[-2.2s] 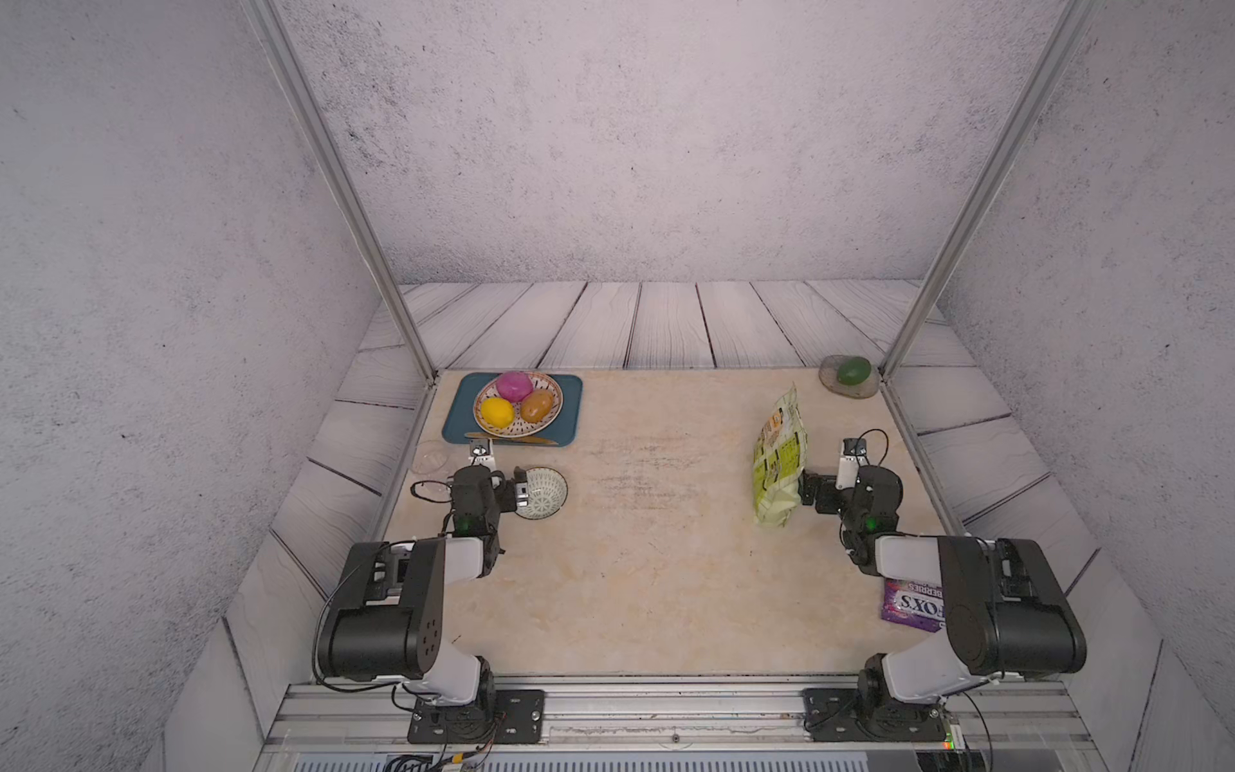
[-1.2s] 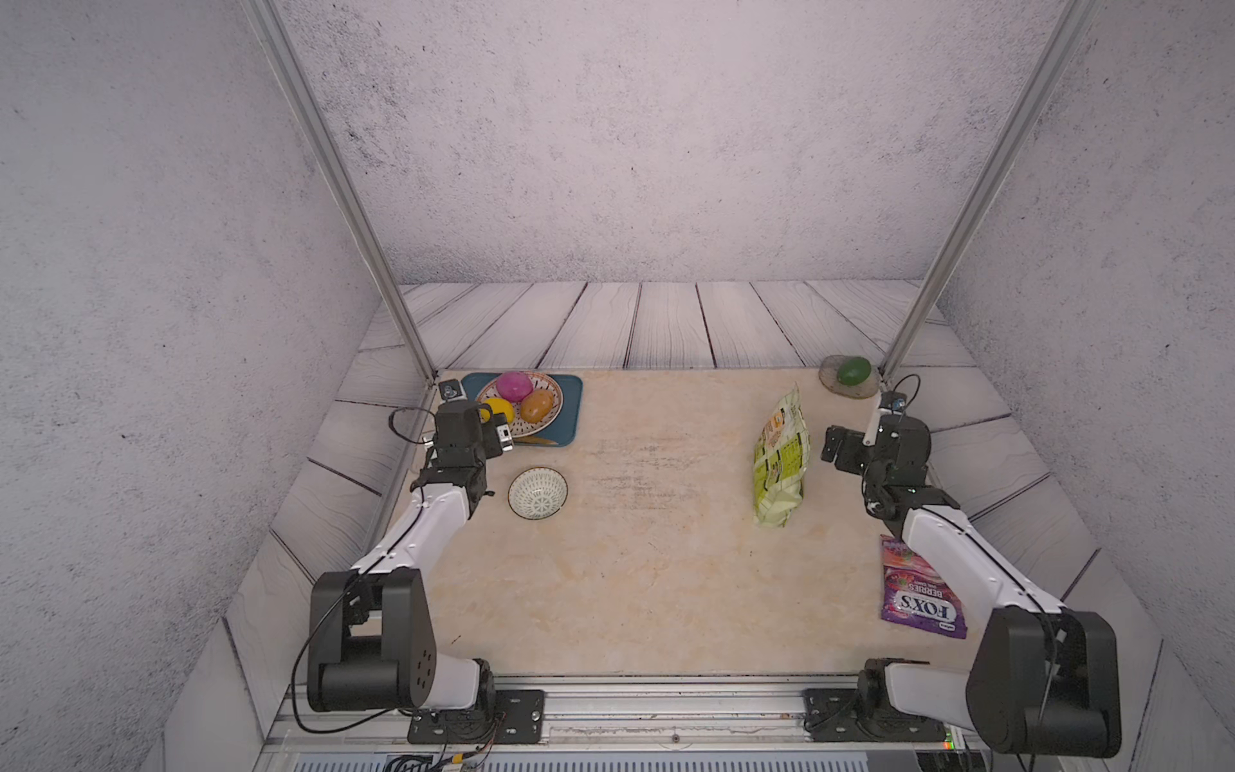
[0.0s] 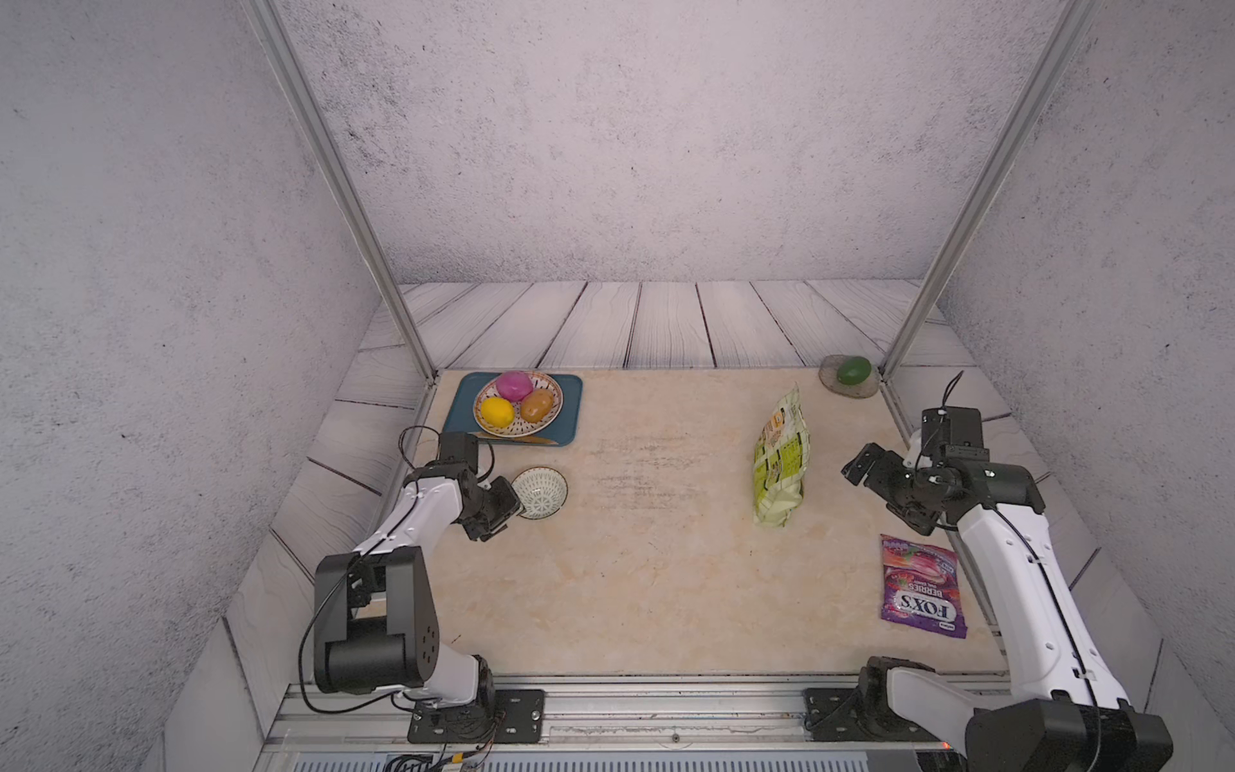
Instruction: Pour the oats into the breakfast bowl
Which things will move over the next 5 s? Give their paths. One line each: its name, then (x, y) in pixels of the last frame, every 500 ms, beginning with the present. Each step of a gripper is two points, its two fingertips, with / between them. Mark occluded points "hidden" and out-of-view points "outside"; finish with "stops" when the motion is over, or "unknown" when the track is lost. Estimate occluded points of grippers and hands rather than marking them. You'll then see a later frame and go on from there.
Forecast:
white patterned bowl: (538, 492) (535, 486) (576, 495) (617, 503) (658, 511) stops
green oats bag: (780, 463) (780, 463) (780, 463) (780, 463) (780, 463) (780, 463) (773, 475) (763, 495) stops
robot's left gripper: (506, 526)/(524, 510) (515, 510)/(518, 507) (546, 515)/(548, 513) (610, 530)/(613, 529) (630, 521)/(635, 520) (603, 510)/(641, 505) (602, 474)/(649, 466) (636, 465)/(670, 452) (674, 467)/(699, 460) (700, 474)/(722, 471) (702, 472)/(725, 469)
robot's right gripper: (848, 468)/(894, 504) (844, 468)/(889, 503) (842, 464)/(889, 498) (828, 461)/(875, 493) (817, 455)/(863, 483) (804, 444)/(832, 458) (789, 439)/(790, 439) (772, 466)/(783, 469) (800, 478)/(813, 487) (795, 462)/(800, 467) (791, 467)/(795, 472)

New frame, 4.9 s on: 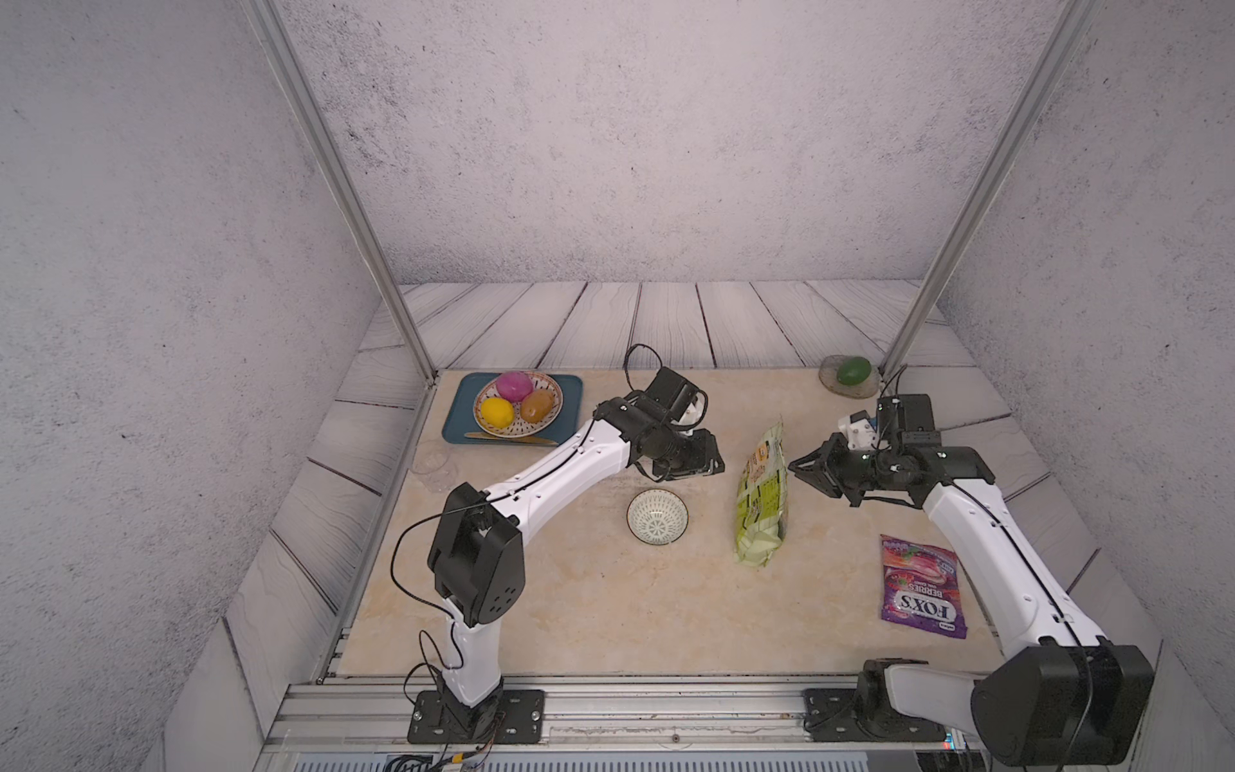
robot's left gripper: (701, 472)/(724, 469) (702, 475)/(725, 472) (702, 477)/(725, 474) (703, 475)/(726, 471) (704, 472)/(726, 469) (725, 458)/(747, 454) (756, 453)/(771, 450) (766, 458)/(777, 456) (770, 464)/(781, 461) (779, 463)/(779, 463) (743, 463)/(744, 463)

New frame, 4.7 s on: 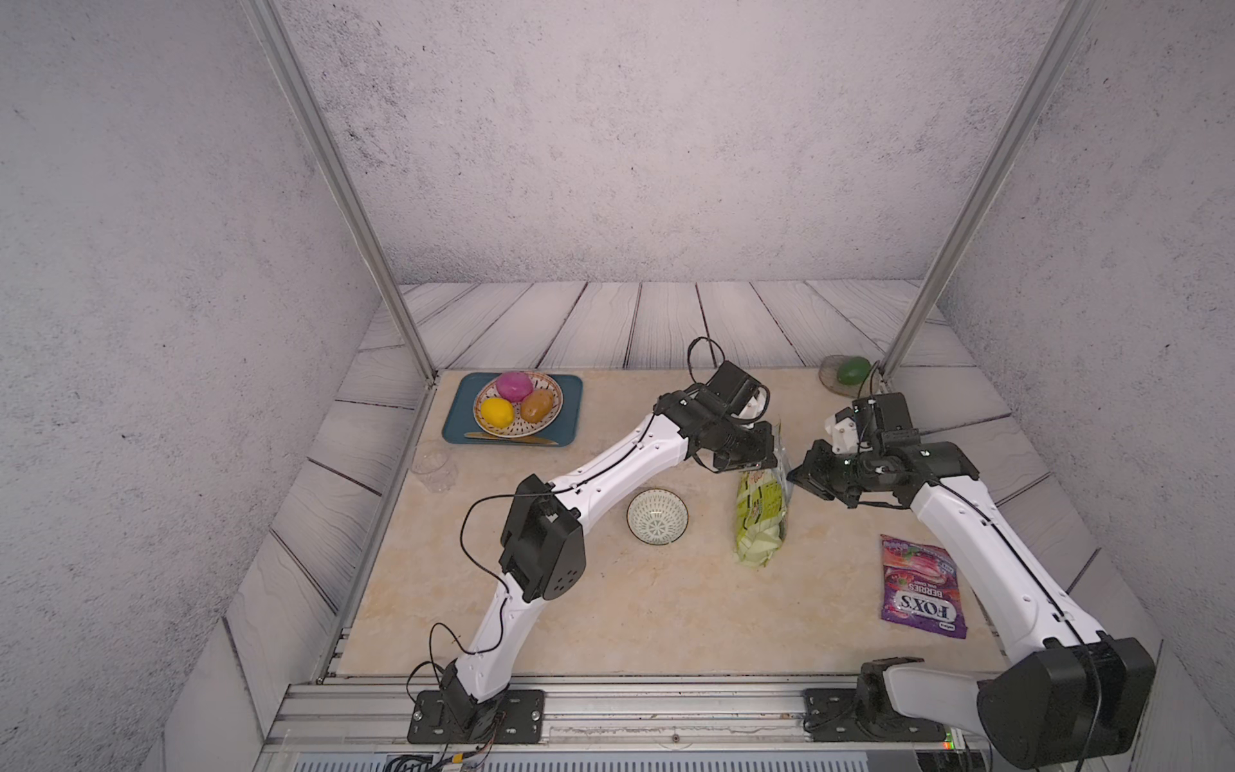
green oats bag: (762, 500) (741, 494) (720, 488) (720, 488) (743, 482) (743, 476) (732, 471) (731, 467) (729, 465) stops
robot's left gripper: (773, 464)/(774, 463) (741, 456)/(742, 456) (727, 442)/(728, 442) (730, 443)/(731, 443) (728, 441)/(729, 441) (717, 429)/(718, 428) (710, 433)/(711, 433) (711, 435)/(712, 435) (713, 437)/(713, 436) (709, 439)/(710, 439) (680, 424)/(688, 420)
robot's right gripper: (793, 474)/(793, 475) (818, 465)/(818, 465) (820, 432)/(824, 433) (770, 451)/(795, 462) (778, 447)/(779, 447) (788, 426)/(789, 426) (772, 429)/(808, 438) (742, 507)/(784, 514) (716, 494)/(754, 499) (717, 482)/(737, 484) (738, 479)/(745, 478)

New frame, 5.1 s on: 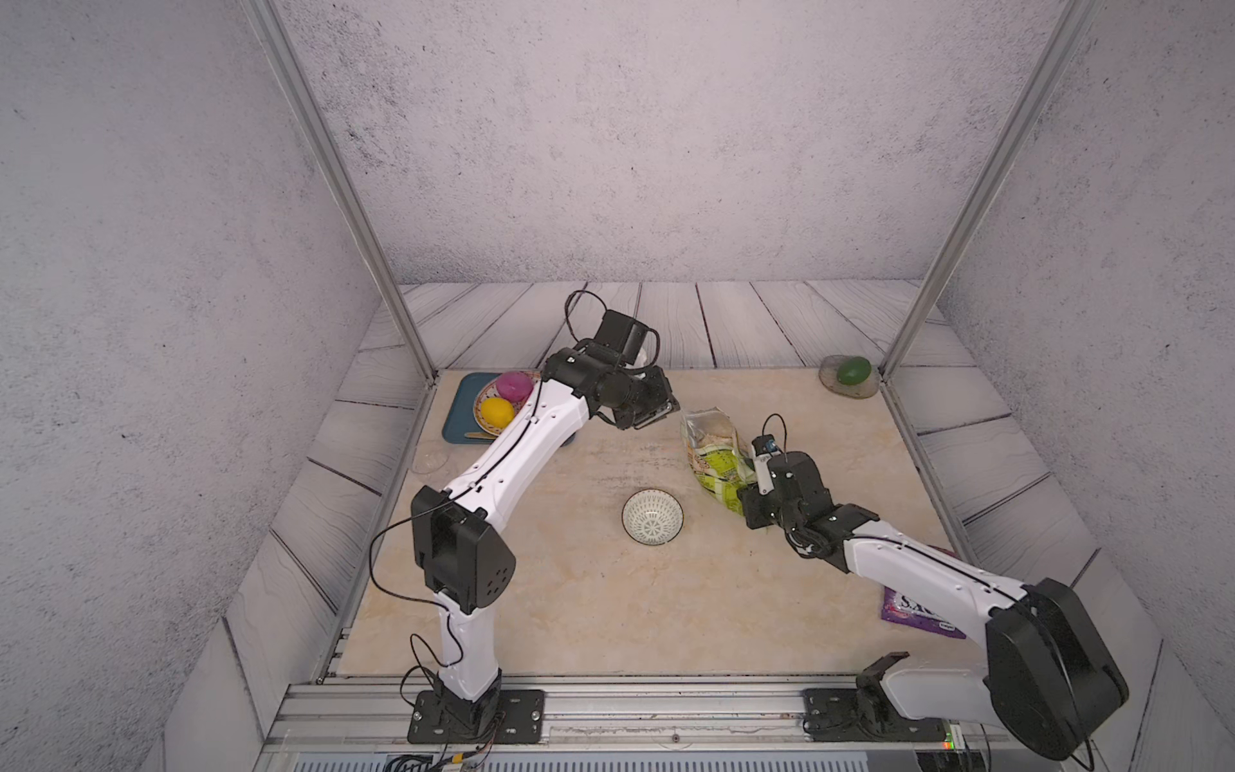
green oats bag: (720, 459) (738, 491) (747, 507) (738, 505) (722, 501) (711, 494) (705, 492) (702, 488) (699, 484) stops
robot's left gripper: (666, 415)/(679, 407) (621, 438)/(641, 429) (625, 467)/(642, 461) (620, 490)/(636, 484) (618, 494)/(633, 488) (609, 495)/(625, 486) (606, 499)/(622, 487) (614, 501)/(629, 488) stops
robot's right gripper: (746, 485)/(753, 484) (781, 503)/(789, 498) (785, 525)/(792, 518) (774, 502)/(779, 494) (769, 490)/(773, 481) (754, 475)/(756, 466) (748, 465)/(749, 455) (742, 465)/(742, 456) (729, 462)/(728, 454) stops

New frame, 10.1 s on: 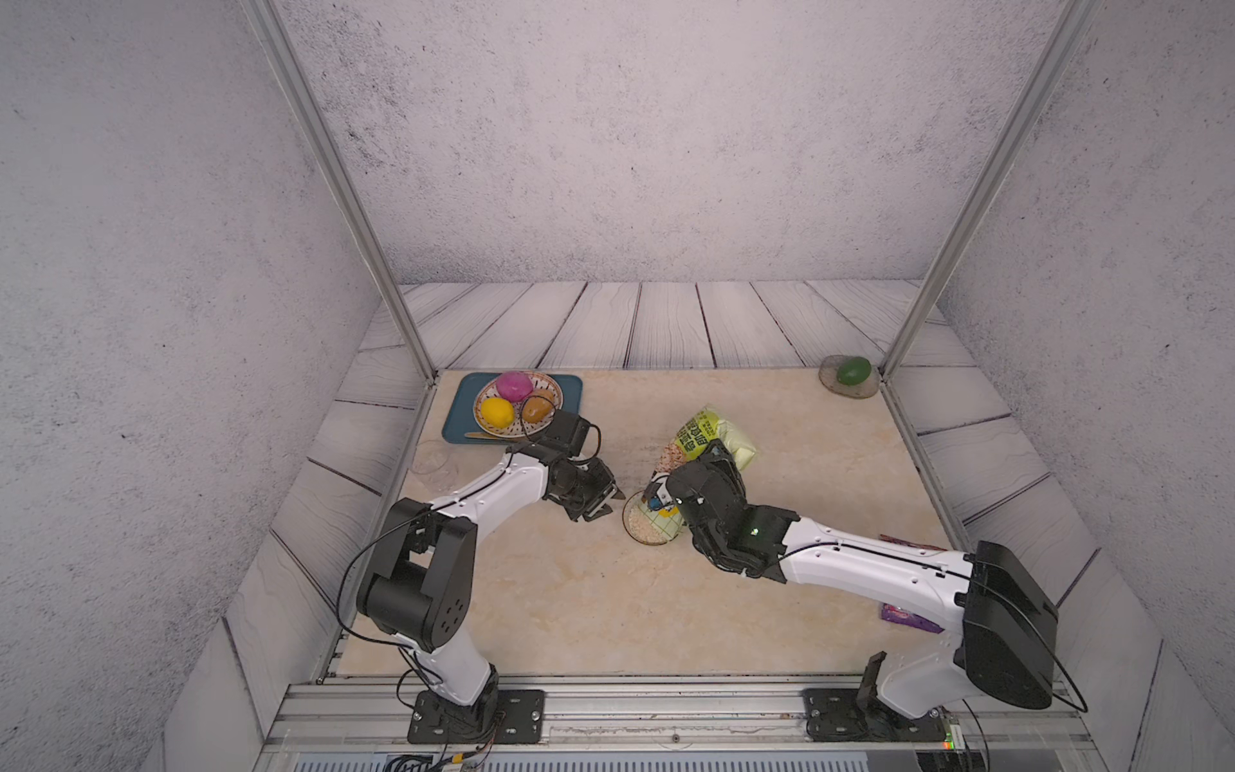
green oats bag: (699, 471) (699, 472) (704, 476) (713, 482) (718, 491) (723, 499) (737, 494) (766, 469) (741, 477) (729, 461) (736, 473)
robot's left gripper: (611, 510)/(624, 497) (611, 509)/(624, 496) (610, 510)/(623, 497) (609, 511)/(622, 498) (609, 506)/(622, 494) (605, 503)/(619, 491) (601, 487)/(615, 474) (596, 479)/(611, 467) (600, 481)/(615, 468) (602, 480)/(617, 467) (614, 465)/(628, 452)
robot's right gripper: (719, 448)/(716, 441) (721, 451)/(718, 443) (727, 453)/(725, 445) (739, 461)/(737, 453) (753, 474)/(755, 465) (762, 485)/(765, 477) (767, 506)/(773, 498) (786, 499)/(795, 498) (757, 503)/(765, 503) (739, 485)/(764, 484) (754, 487)/(797, 484)

